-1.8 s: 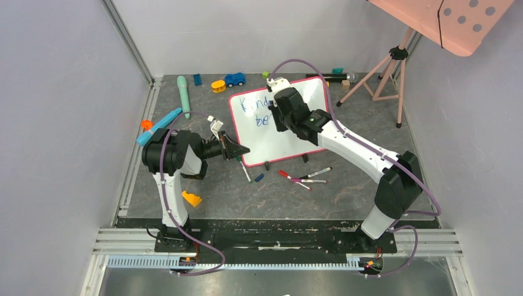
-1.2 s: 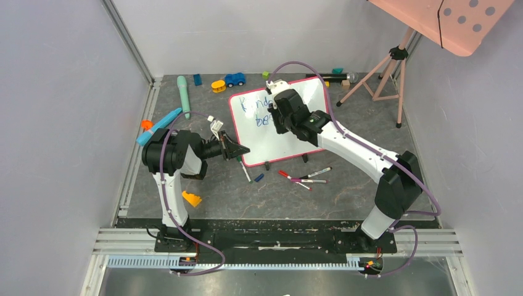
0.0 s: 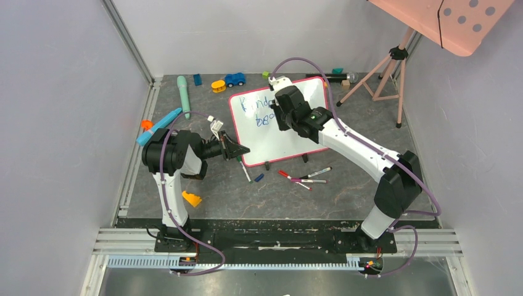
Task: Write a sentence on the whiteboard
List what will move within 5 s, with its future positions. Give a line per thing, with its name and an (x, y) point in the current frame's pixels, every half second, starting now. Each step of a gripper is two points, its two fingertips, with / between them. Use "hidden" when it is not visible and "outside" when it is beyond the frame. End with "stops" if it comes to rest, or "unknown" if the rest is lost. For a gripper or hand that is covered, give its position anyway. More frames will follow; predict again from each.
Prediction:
robot's right gripper: (281, 118)/(282, 118) (282, 121)/(282, 121) (283, 128)/(283, 128) (280, 129)/(281, 129) (284, 117)/(284, 117) stops

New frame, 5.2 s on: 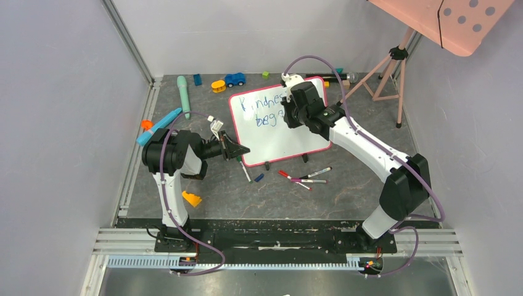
blue-ink marker: (288, 116) (290, 120) (293, 117) (297, 112) (294, 115) (294, 115) (295, 115) (297, 111) (296, 109) (295, 113) (296, 119)
robot's right gripper: (287, 118)/(288, 118) (289, 122)/(290, 122) (291, 118)/(292, 118) (295, 112)/(295, 112) (293, 115)/(293, 115) (293, 116)/(294, 116) (296, 116)/(296, 116) (296, 112)/(296, 112) (294, 109)/(294, 108) (294, 113)/(294, 113) (295, 120)/(296, 120)

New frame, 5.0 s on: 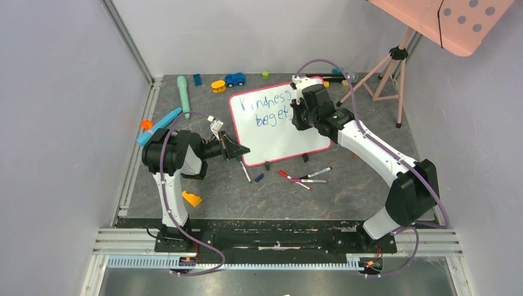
blue-ink marker: (297, 119) (298, 119) (300, 115) (300, 114) (299, 114) (298, 116) (301, 117) (300, 122) (290, 132) (283, 140) (280, 139)
robot's right gripper: (295, 120)/(296, 120) (297, 121)/(298, 121) (300, 116)/(300, 116) (300, 115)/(300, 114) (299, 114)/(299, 114) (297, 117)/(297, 117) (301, 118)/(301, 118) (298, 121)/(299, 121) (283, 136)/(284, 136) (281, 141)/(282, 141) (280, 143)/(280, 143)

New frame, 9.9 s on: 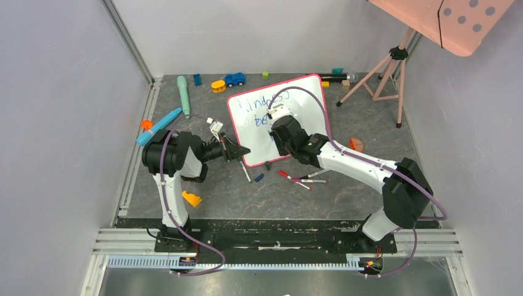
blue-ink marker: (279, 140) (281, 140) (287, 137) (291, 137) (293, 140) (294, 141) (291, 142) (290, 140) (288, 137) stops
robot's right gripper: (281, 143)/(281, 143) (283, 143)/(283, 142) (285, 138)/(285, 137) (290, 132)/(291, 132) (292, 140)/(292, 140) (293, 142)/(293, 142) (291, 143)/(291, 143) (288, 144)/(289, 144) (287, 139)/(287, 139) (285, 134)/(286, 134) (285, 135)/(285, 134)

